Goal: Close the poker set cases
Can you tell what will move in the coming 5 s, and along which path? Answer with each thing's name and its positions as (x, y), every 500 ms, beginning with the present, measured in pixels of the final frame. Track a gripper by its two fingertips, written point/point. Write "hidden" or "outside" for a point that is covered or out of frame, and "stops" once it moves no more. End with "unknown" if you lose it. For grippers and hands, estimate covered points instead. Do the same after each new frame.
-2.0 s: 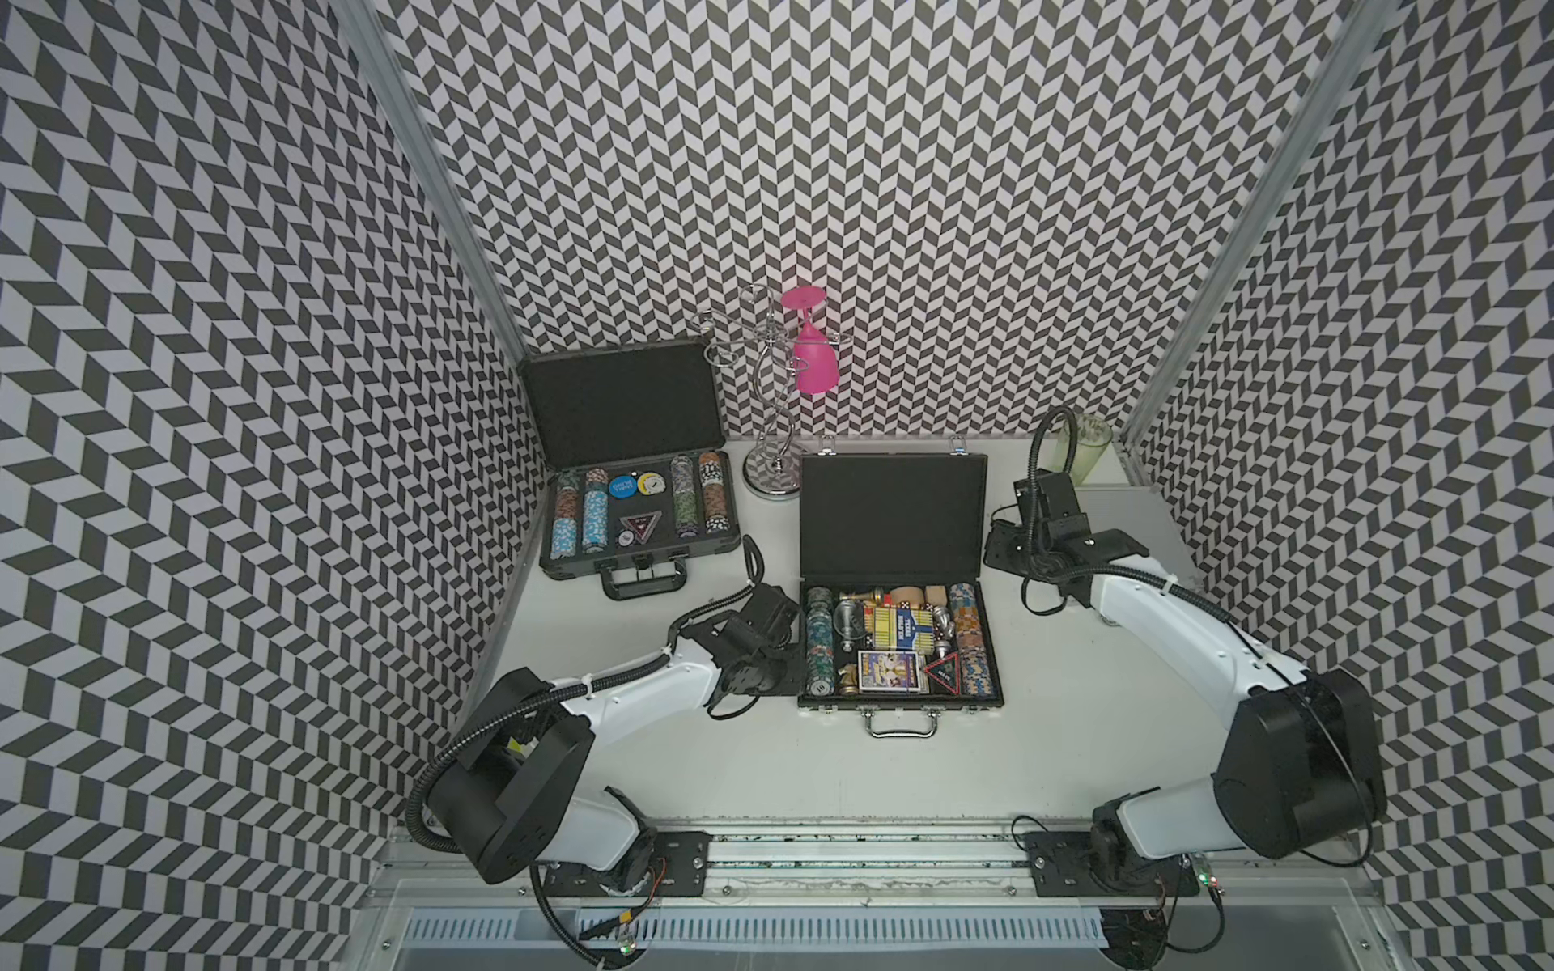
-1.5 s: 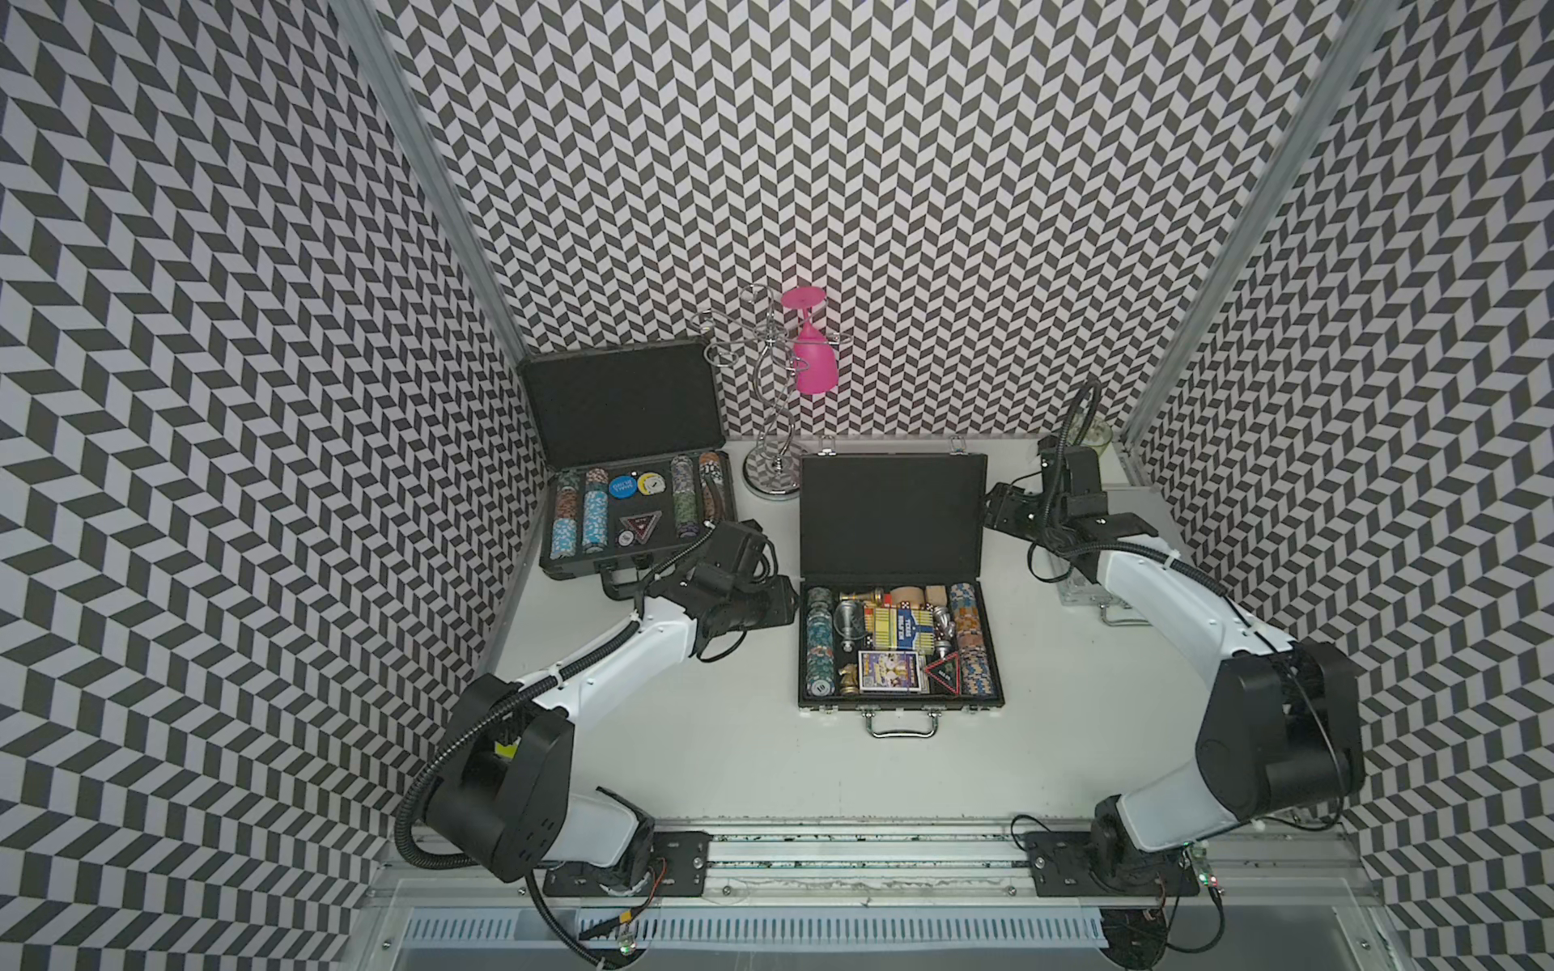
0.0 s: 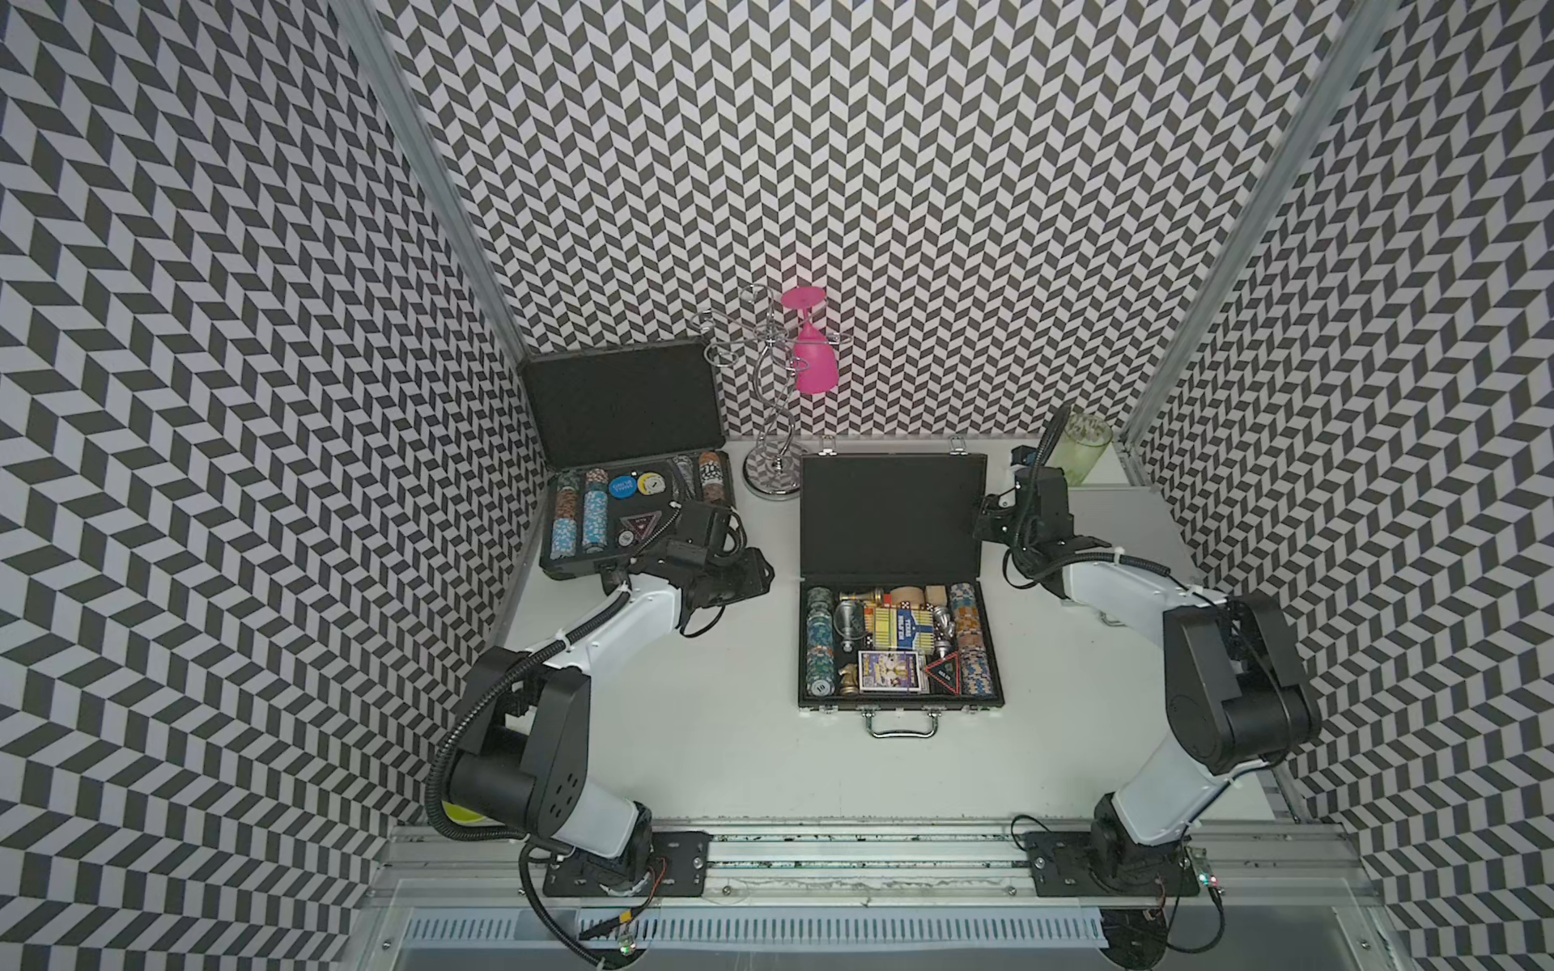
black poker case with silver handle: (898, 587) (895, 598) (893, 601) (891, 600) (891, 600) (891, 600) (887, 584) (883, 571) (880, 587) (879, 607) (877, 618)
robot's left gripper: (749, 579)/(772, 572) (750, 552)/(772, 544) (773, 503)/(793, 495) (787, 502)/(805, 495) (772, 501)/(792, 495) (766, 508)/(786, 501) (757, 508)/(777, 501) (754, 506)/(774, 499) (751, 516)/(770, 509) stops
robot's right gripper: (976, 503)/(981, 504) (982, 517)/(987, 518) (989, 546)/(998, 547) (981, 543)/(1004, 546) (980, 515)/(1008, 522) (985, 519)/(988, 520) (980, 501)/(984, 501) (975, 496)/(980, 497) (972, 527)/(980, 526) (960, 557)/(986, 555) (954, 595)/(980, 601)

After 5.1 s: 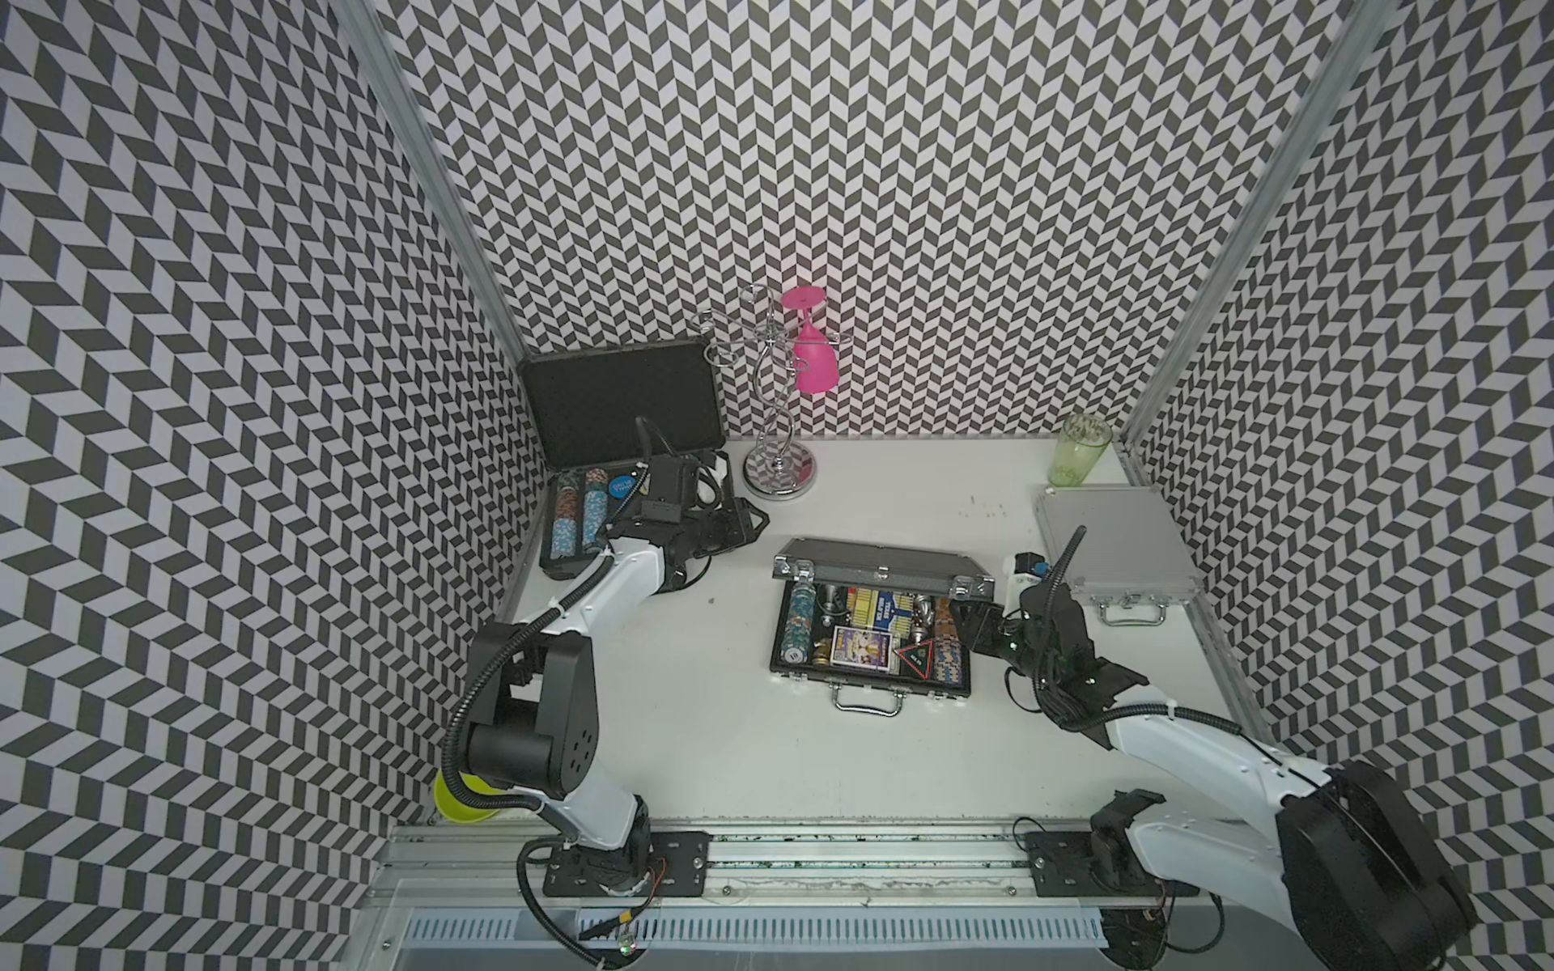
black poker case with silver handle: (877, 619) (877, 620) (876, 622) (876, 622) (875, 623) (874, 624) (876, 605) (878, 576) stops
robot's left gripper: (747, 525)/(767, 518) (748, 532)/(768, 525) (761, 549)/(783, 543) (779, 556)/(802, 552) (774, 605)/(801, 601) (777, 617)/(803, 614) (784, 600)/(806, 596) (791, 571)/(812, 567) (793, 559)/(814, 554) (789, 562)/(814, 559) (783, 584)/(807, 582)
robot's right gripper: (952, 603)/(976, 611) (944, 634)/(968, 643) (954, 663)/(981, 675) (973, 688)/(1004, 703) (967, 640)/(1000, 655) (947, 640)/(971, 652) (944, 603)/(965, 615) (941, 560)/(962, 570) (939, 547)/(962, 556) (936, 559)/(965, 564) (855, 555)/(877, 549)

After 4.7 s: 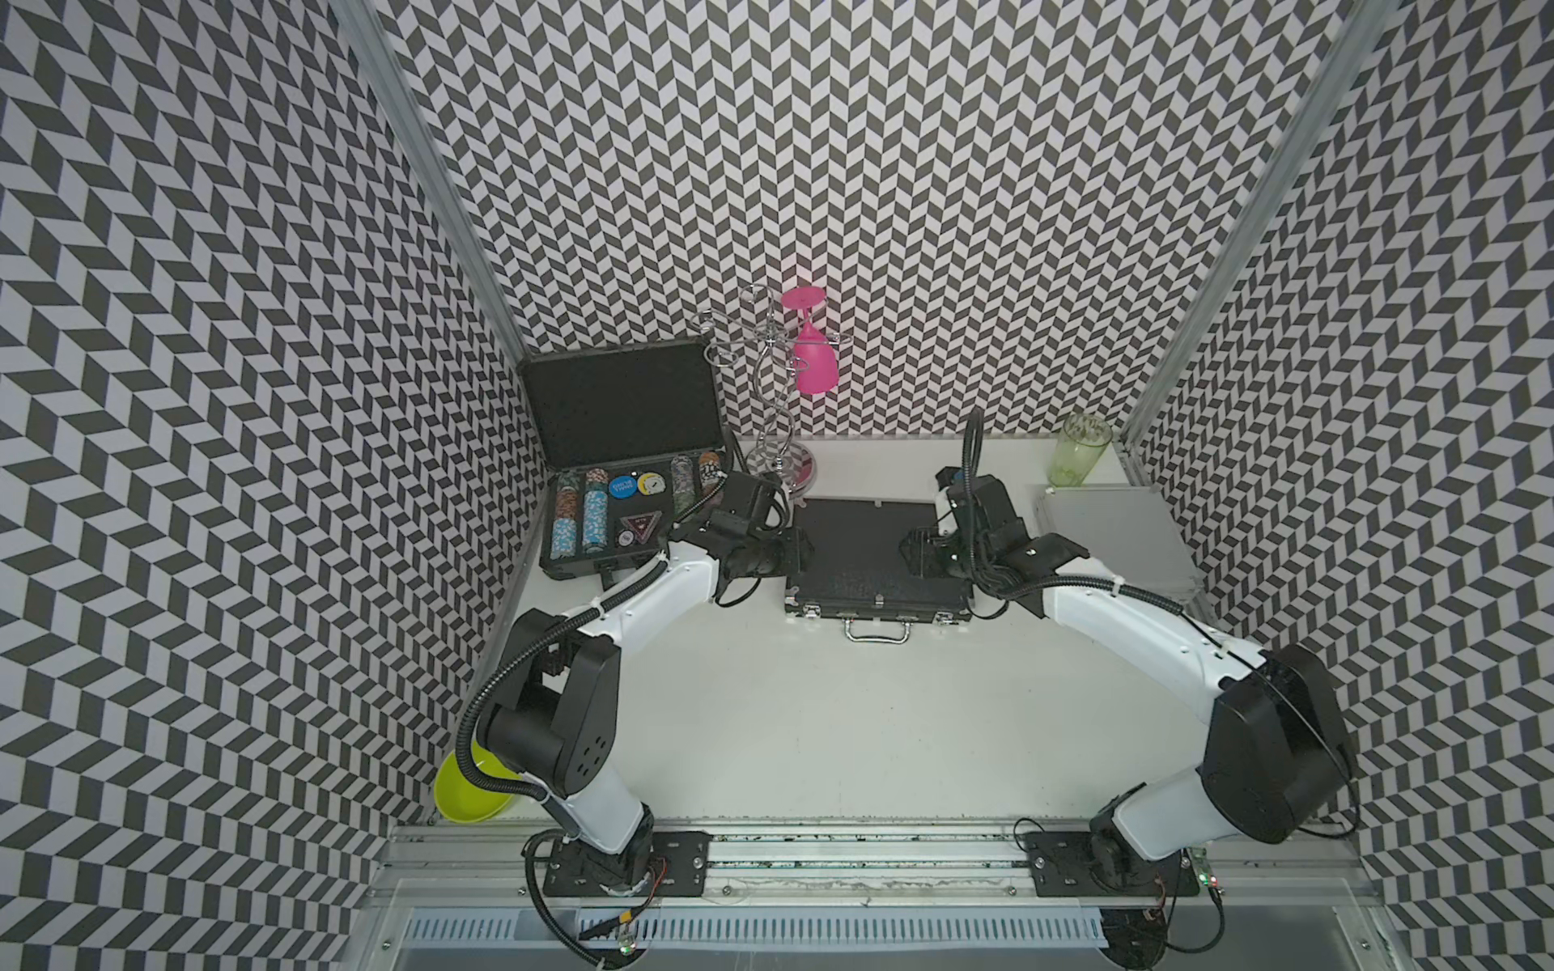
robot's left gripper: (789, 555)/(814, 553) (776, 601)/(799, 599) (765, 611)/(788, 608) (786, 608)/(808, 605) (791, 615)/(811, 612) (793, 620)/(808, 619) (793, 627)/(808, 625) (793, 627)/(808, 625) (798, 624)/(807, 623) (777, 635)/(794, 633) (762, 612)/(790, 619)
robot's right gripper: (902, 546)/(932, 546) (829, 565)/(845, 559) (816, 593)/(819, 592) (816, 593)/(818, 592) (818, 592)/(820, 591) (818, 591)/(820, 590) (819, 591)/(820, 590) (819, 591)/(821, 590) (819, 590)/(821, 589) (819, 590)/(821, 589) (833, 587)/(834, 587)

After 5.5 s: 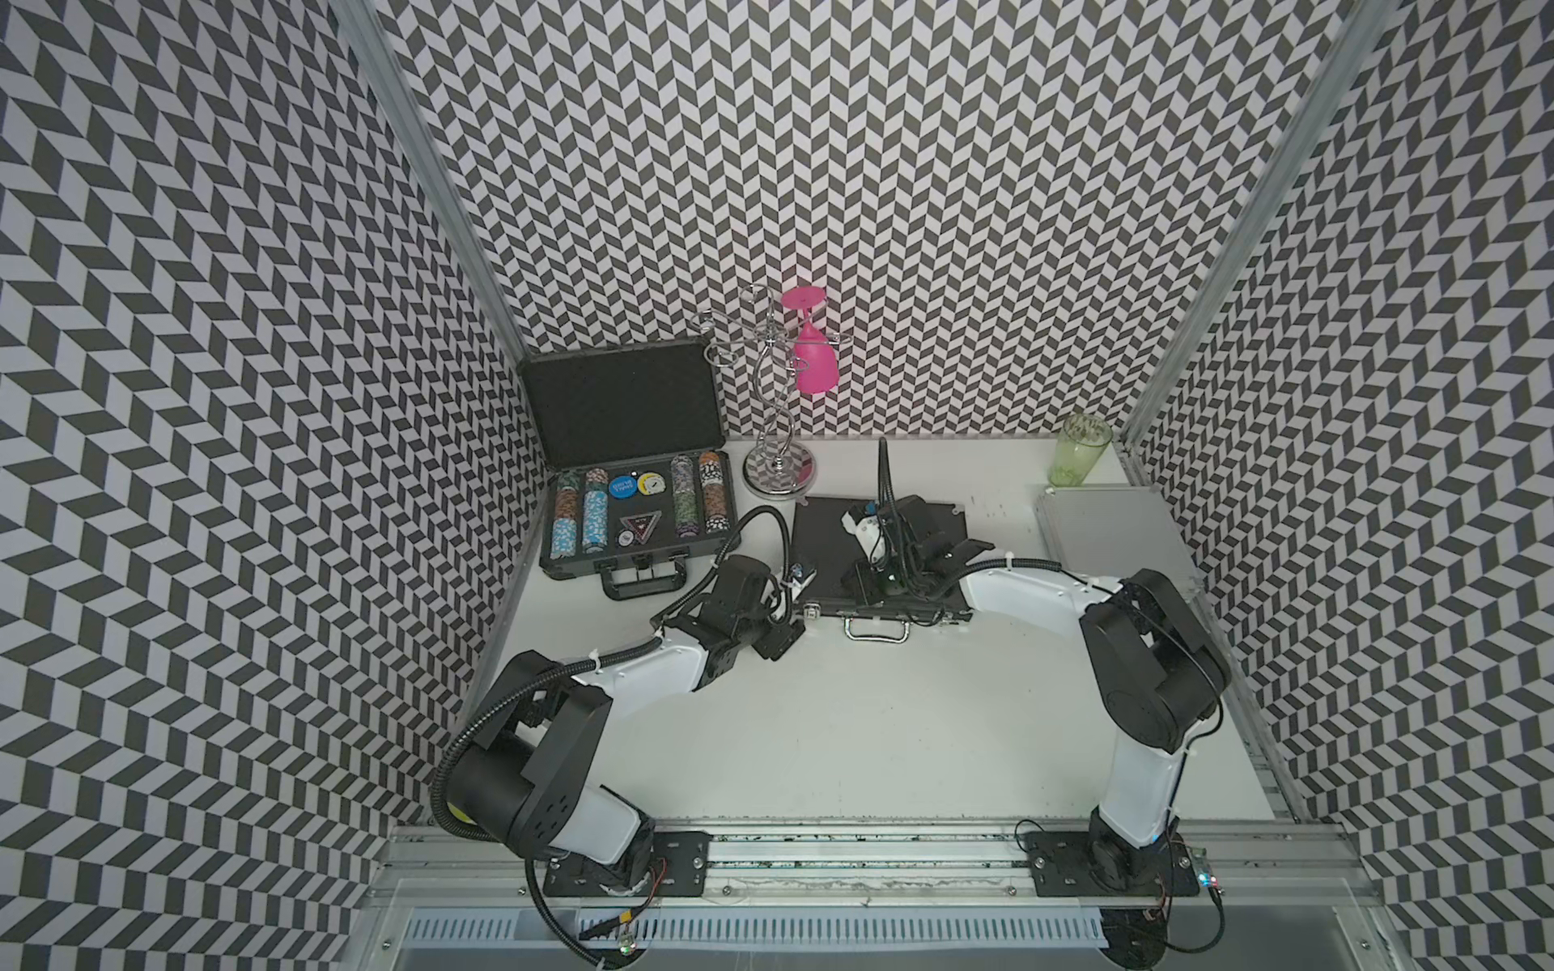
robot's left gripper: (768, 588)/(799, 622) (759, 576)/(798, 617) (765, 575)/(800, 614) (768, 576)/(801, 616) (770, 575)/(802, 619) (779, 578)/(808, 620) (782, 584)/(806, 620) (789, 590)/(802, 609) (777, 578)/(800, 605) (810, 520)/(852, 563) (878, 524)/(927, 558)
robot's right gripper: (847, 583)/(848, 583) (848, 583)/(850, 582) (847, 582)/(849, 581) (847, 581)/(849, 580) (847, 581)/(849, 580) (847, 581)/(849, 580) (847, 581)/(849, 580) (848, 577)/(849, 576) (849, 576)/(850, 576) (911, 588)/(928, 587) (959, 609)/(986, 613)

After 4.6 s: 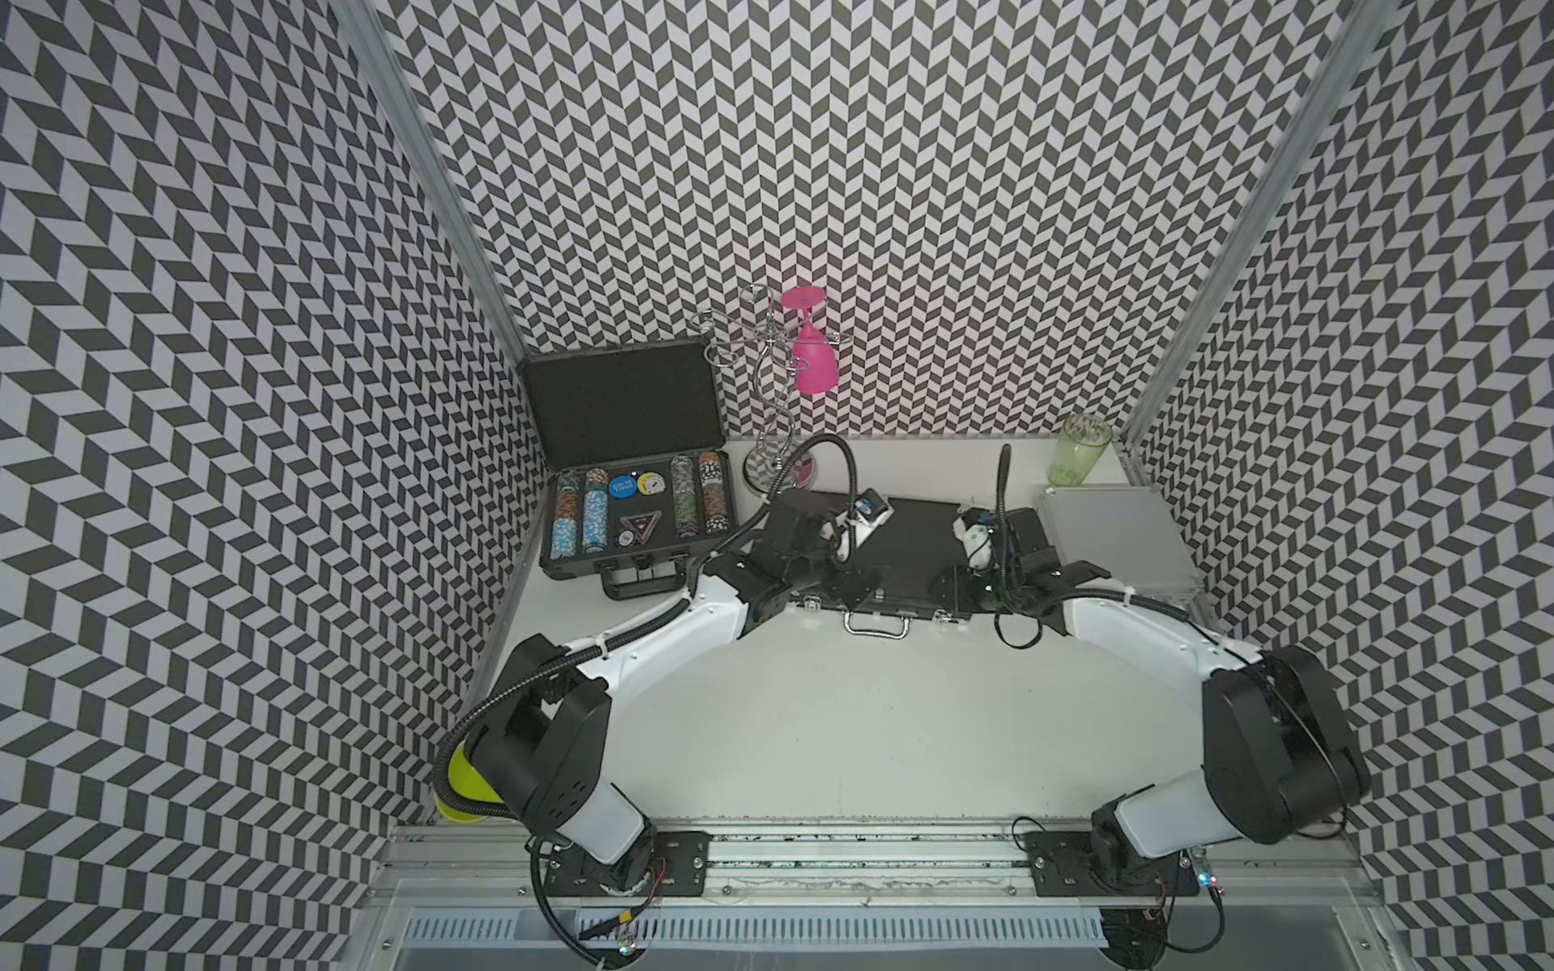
robot's left gripper: (847, 520)/(887, 568) (869, 519)/(919, 547) (873, 543)/(898, 550) (939, 566)/(940, 566) (935, 579)/(936, 580) stops
robot's right gripper: (929, 590)/(951, 591) (961, 608)/(988, 613) (962, 605)/(989, 611) (972, 621)/(997, 629) (956, 605)/(980, 615) (949, 622)/(972, 631) (946, 623)/(961, 629) (947, 622)/(967, 628) (955, 619)/(969, 623) (954, 633)/(967, 637) (955, 613)/(965, 616)

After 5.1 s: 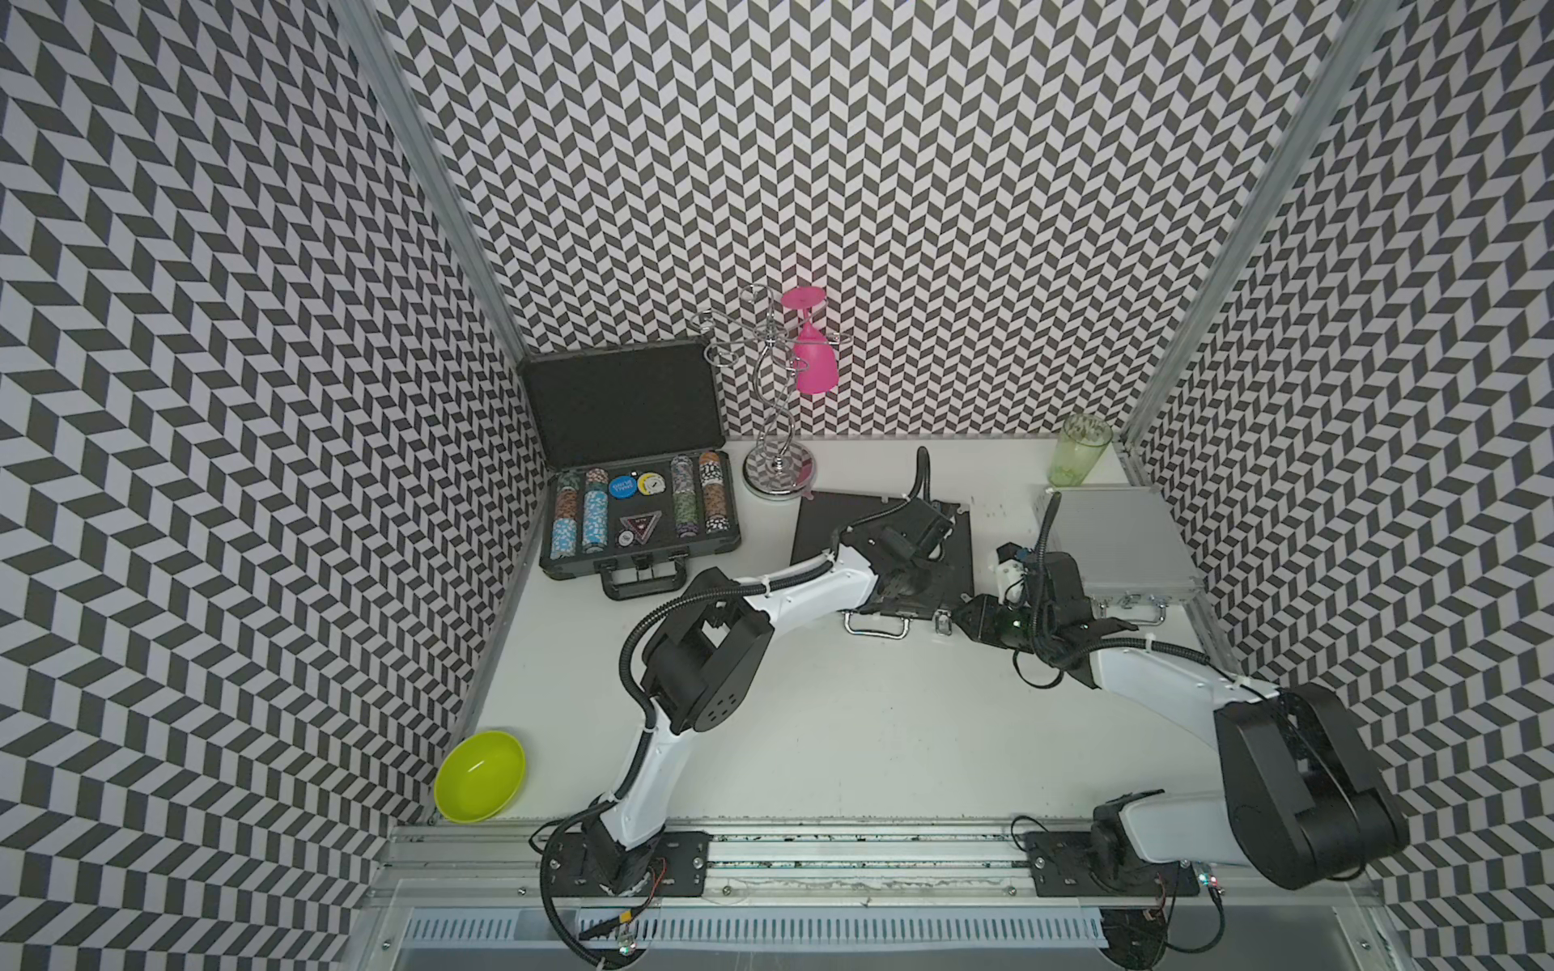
robot's left gripper: (934, 582)/(935, 582) (934, 582)/(935, 582) (932, 583)/(933, 584) (932, 583)/(933, 584) (930, 585)/(931, 586) (931, 586)/(932, 586) (929, 585)/(929, 586) (927, 587)/(928, 588) (908, 582)/(908, 582) (878, 554)/(878, 554) (864, 559)/(865, 559)
robot's right gripper: (951, 616)/(959, 618) (948, 638)/(953, 640) (950, 640)/(957, 642) (946, 633)/(958, 637) (946, 627)/(955, 629) (967, 620)/(975, 622) (952, 604)/(998, 606) (937, 579)/(978, 581) (932, 569)/(961, 574) (901, 603)/(929, 603) (903, 654)/(939, 648)

